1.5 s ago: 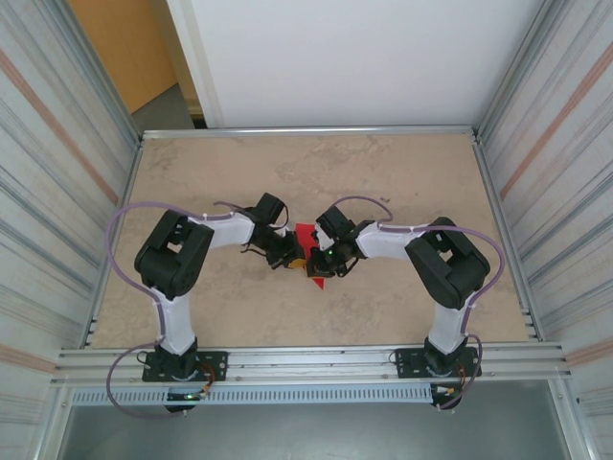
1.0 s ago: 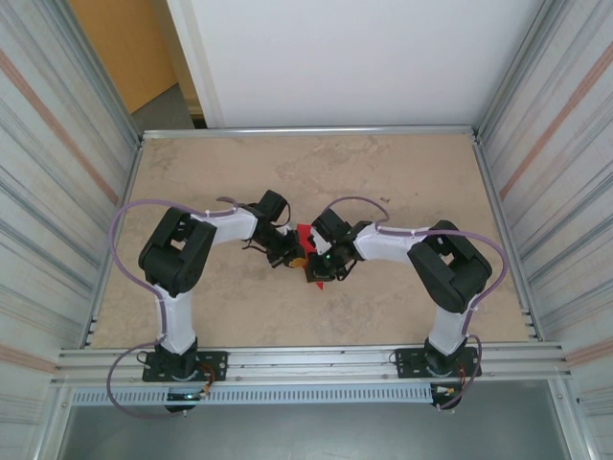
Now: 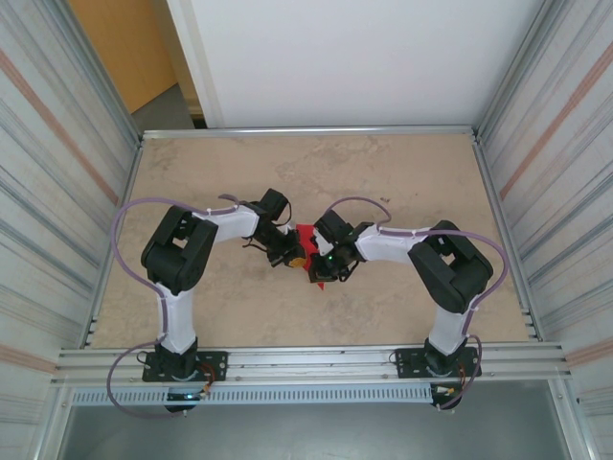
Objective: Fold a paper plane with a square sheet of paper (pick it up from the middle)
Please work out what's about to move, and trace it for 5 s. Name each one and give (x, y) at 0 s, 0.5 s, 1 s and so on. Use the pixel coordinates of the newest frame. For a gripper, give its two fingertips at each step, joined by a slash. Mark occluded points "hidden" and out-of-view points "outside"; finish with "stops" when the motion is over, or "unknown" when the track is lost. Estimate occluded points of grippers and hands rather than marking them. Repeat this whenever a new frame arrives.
robot's left gripper: (304, 263)/(305, 263) (304, 263)/(305, 263) (304, 263)/(305, 263) (305, 262)/(306, 261) (308, 260)/(310, 259) (312, 264)/(313, 264) (307, 263)/(308, 262) (288, 247)/(289, 246) (281, 239)/(286, 235) (292, 251)/(299, 246) (297, 254)/(303, 249)
robot's right gripper: (312, 279)/(313, 279) (322, 290)/(324, 290) (318, 275)/(319, 275) (318, 276)/(318, 276) (318, 276)/(318, 276) (318, 277)/(318, 277) (319, 277)/(319, 277) (319, 274)/(319, 274) (314, 254)/(324, 256) stops

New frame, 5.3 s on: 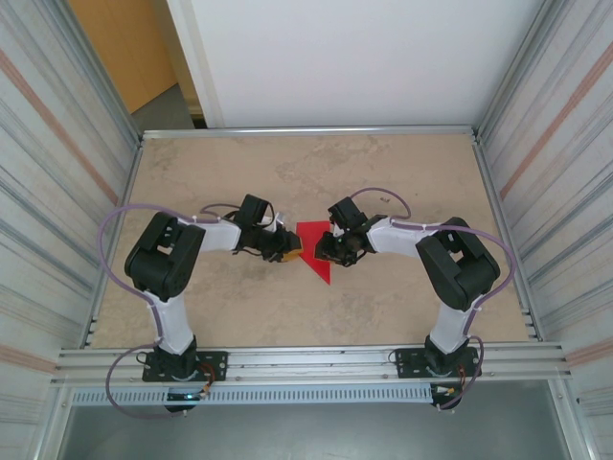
red paper sheet: (314, 247) (314, 247) (313, 246) (312, 244) (311, 242) (309, 240) (308, 237) (307, 236) (304, 239) (301, 241) (298, 241)
robot's left gripper: (299, 254)/(304, 250) (303, 247)/(307, 245) (304, 249)/(305, 248) (302, 244)/(303, 244) (302, 243)/(303, 243) (302, 244)/(302, 243) (302, 243)/(302, 242) (302, 242)/(303, 242) (294, 241)/(299, 237) (266, 232)/(273, 224) (279, 241)/(284, 235)
robot's right gripper: (318, 255)/(326, 257) (318, 255)/(326, 257) (317, 254)/(327, 256) (313, 258)/(326, 254) (309, 259)/(318, 255) (310, 257)/(318, 254) (313, 258)/(321, 254) (316, 257)/(324, 253) (319, 258)/(322, 256) (316, 258)/(318, 256) (310, 258)/(312, 257)

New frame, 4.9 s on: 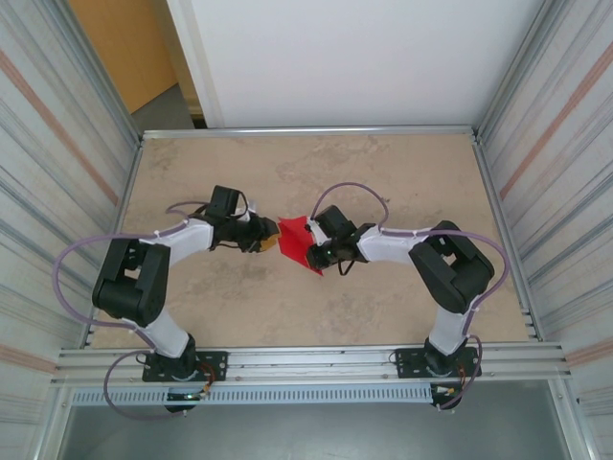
red paper sheet: (298, 241) (298, 241) (298, 241) (297, 241) (295, 239) (293, 238) (292, 241) (289, 241) (288, 246) stops
robot's left gripper: (276, 240)/(281, 234) (283, 248)/(286, 243) (282, 248)/(287, 243) (286, 250)/(288, 249) (288, 252)/(289, 251) (288, 252)/(289, 251) (283, 251)/(285, 250) (271, 246)/(276, 242) (276, 249)/(285, 243) (281, 250)/(290, 245) (280, 252)/(291, 247)
robot's right gripper: (310, 258)/(312, 257) (310, 261)/(313, 260) (309, 264)/(313, 263) (306, 262)/(311, 259) (302, 254)/(310, 249) (301, 250)/(309, 243) (299, 251)/(302, 249) (294, 251)/(296, 250) (295, 255)/(297, 254) stops

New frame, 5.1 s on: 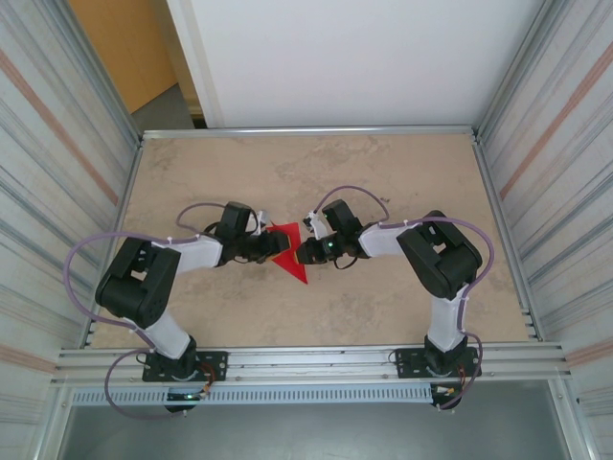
robot's left gripper: (281, 252)/(291, 246) (281, 254)/(291, 249) (282, 253)/(292, 248) (282, 253)/(292, 248) (282, 254)/(293, 248) (281, 254)/(293, 248) (289, 240)/(296, 236) (298, 250)/(301, 248) stops
robot's right gripper: (295, 258)/(297, 258) (294, 259)/(297, 259) (298, 261)/(304, 260) (297, 261)/(304, 261) (298, 264)/(302, 264) (299, 265)/(300, 265) (302, 266)/(303, 266) (305, 267)/(306, 268) (304, 267)/(306, 268) (308, 269)/(312, 271) (309, 275)/(311, 275)

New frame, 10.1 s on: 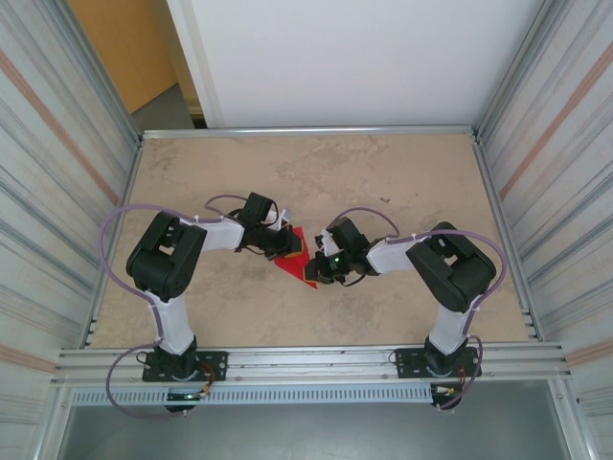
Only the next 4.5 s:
robot's right gripper: (303, 277)/(305, 277) (304, 278)/(305, 278) (305, 278)/(305, 278) (305, 272)/(308, 273) (301, 264)/(302, 264) (303, 269)/(303, 269) (318, 291)/(319, 291) (306, 268)/(306, 268) stops

